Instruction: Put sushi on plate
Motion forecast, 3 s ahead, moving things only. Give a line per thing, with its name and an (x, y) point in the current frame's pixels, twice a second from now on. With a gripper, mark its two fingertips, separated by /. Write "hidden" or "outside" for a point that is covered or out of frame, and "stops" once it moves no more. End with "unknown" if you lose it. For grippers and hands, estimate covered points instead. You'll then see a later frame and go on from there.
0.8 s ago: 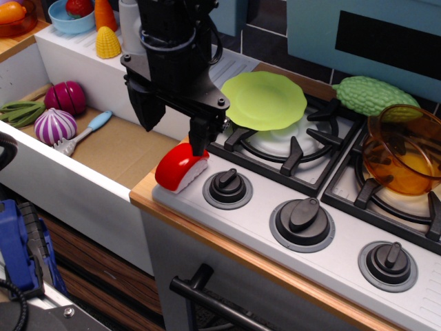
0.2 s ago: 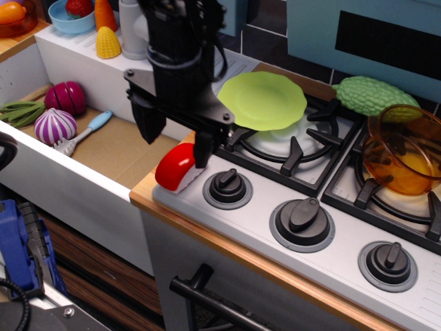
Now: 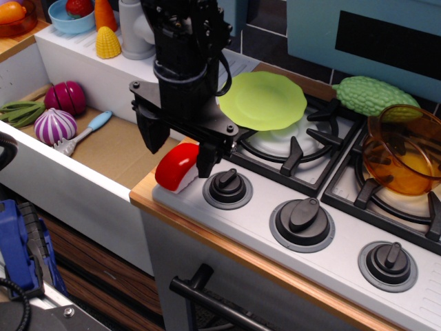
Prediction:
red and white sushi: (182, 168) (178, 166) (175, 165) (177, 151) (196, 101) (226, 78) (242, 75)
black robot gripper: (154, 153)/(204, 177) (147, 160)/(193, 181) (146, 165)/(186, 183) (155, 155)/(187, 171) (176, 107)/(207, 121) (206, 82)/(235, 97) (223, 78)/(252, 93)

